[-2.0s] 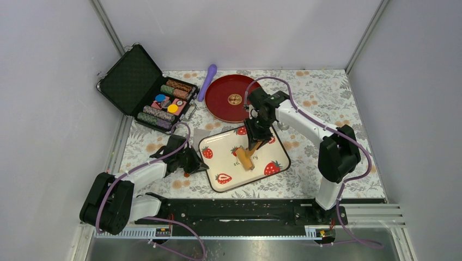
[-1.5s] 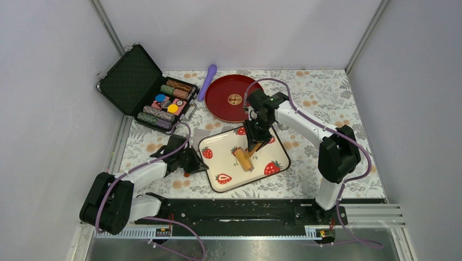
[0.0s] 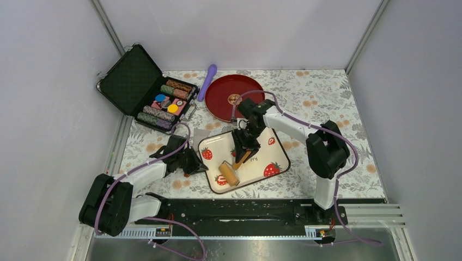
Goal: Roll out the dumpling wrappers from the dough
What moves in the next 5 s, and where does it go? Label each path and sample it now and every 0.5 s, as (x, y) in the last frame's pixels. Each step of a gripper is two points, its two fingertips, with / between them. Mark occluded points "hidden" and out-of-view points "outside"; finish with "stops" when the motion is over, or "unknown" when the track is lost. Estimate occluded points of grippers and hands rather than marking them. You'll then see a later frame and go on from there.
wooden dough roller: (235, 169) (248, 146) (251, 149) (249, 151) (247, 154) (245, 156) (246, 156) (248, 156) (249, 155) stops
robot's right gripper: (238, 162)/(243, 162) (248, 141)/(254, 139) (251, 144)/(257, 142) (248, 144)/(254, 142) (245, 148)/(251, 146) (245, 151)/(251, 149) (247, 151)/(253, 149) (251, 150)/(257, 149) (252, 149)/(258, 148) (255, 148)/(261, 147) (256, 147)/(262, 147)

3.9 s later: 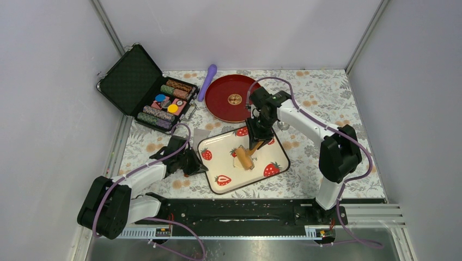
wooden dough roller: (249, 155) (251, 154) (252, 153) (253, 152) (255, 151) (256, 151) (257, 151) (259, 150) (271, 147) (277, 145) (259, 144)
robot's right gripper: (252, 149)/(258, 148) (254, 148)/(260, 147) (256, 147)/(262, 147) (257, 146)/(264, 146) (260, 145)/(267, 146) (262, 145)/(269, 145) (262, 145)/(270, 145) (264, 144)/(271, 145) (267, 143)/(274, 143) (282, 139)/(289, 139) (273, 135)/(279, 134)

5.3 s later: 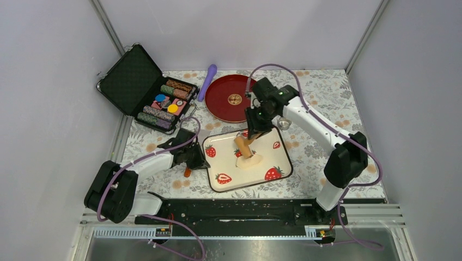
wooden dough roller: (247, 143) (244, 150) (243, 153) (243, 154) (241, 154) (235, 158) (232, 157) (243, 140) (257, 138) (253, 148) (249, 152)
robot's right gripper: (249, 138)/(255, 137) (244, 147)/(250, 146) (245, 149)/(251, 148) (245, 150)/(251, 149) (242, 150)/(248, 149) (240, 151)/(245, 150) (230, 155)/(236, 154) (245, 131)/(251, 130) (267, 140)/(271, 135) (261, 148)/(263, 142) (252, 154)/(253, 147)

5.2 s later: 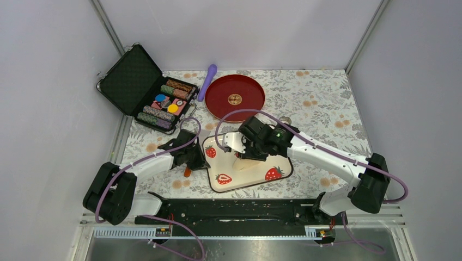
wooden dough roller: (248, 153) (248, 155) (248, 158) (247, 160) (246, 149) (246, 157) (245, 160) (249, 161) (249, 162) (248, 163) (245, 164)
robot's right gripper: (255, 155)/(255, 149) (254, 158)/(255, 152) (254, 158)/(254, 152) (253, 159)/(253, 152) (254, 150)/(256, 144) (250, 156)/(252, 150) (252, 160)/(253, 153) (253, 161)/(254, 154) (253, 162)/(254, 156) (252, 164)/(253, 157) (250, 165)/(251, 158)

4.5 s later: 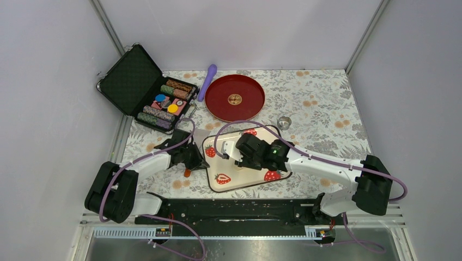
wooden dough roller: (248, 163) (245, 164) (241, 164) (239, 164) (238, 164) (236, 168) (228, 182) (240, 173) (234, 155) (235, 150) (235, 149)
strawberry-patterned tray: (247, 159) (244, 159) (241, 160) (240, 160) (239, 160) (238, 161) (238, 161) (238, 159) stops
pale dough piece: (247, 162) hidden hidden hidden hidden hidden hidden (237, 161) (235, 158) stops
robot's left gripper: (207, 166)/(208, 166) (204, 166)/(205, 166) (200, 166)/(201, 166) stops
robot's right gripper: (252, 164)/(253, 157) (249, 165)/(251, 158) (245, 167)/(246, 160) (243, 167)/(244, 161) (242, 168)/(243, 161) (241, 172)/(242, 165) (226, 184)/(226, 178) (239, 168)/(241, 162) (233, 151)/(235, 146) (233, 146)/(236, 141) (234, 147)/(237, 141)

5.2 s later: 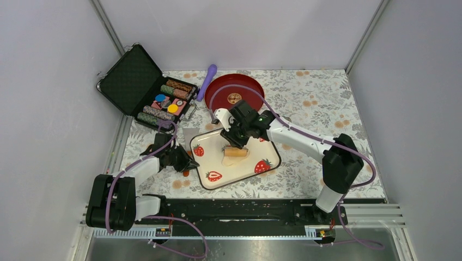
wooden dough roller: (235, 149) (235, 149) (234, 149) (234, 150) (236, 148) (244, 143) (245, 146) (238, 153) stops
robot's right gripper: (233, 147)/(236, 141) (233, 149)/(235, 143) (232, 151)/(234, 145) (232, 153)/(234, 147) (232, 148)/(235, 143) (245, 139)/(249, 134) (241, 144)/(244, 139) (234, 150)/(236, 145) (232, 153)/(234, 147) (233, 150)/(236, 145) (234, 149)/(237, 145)

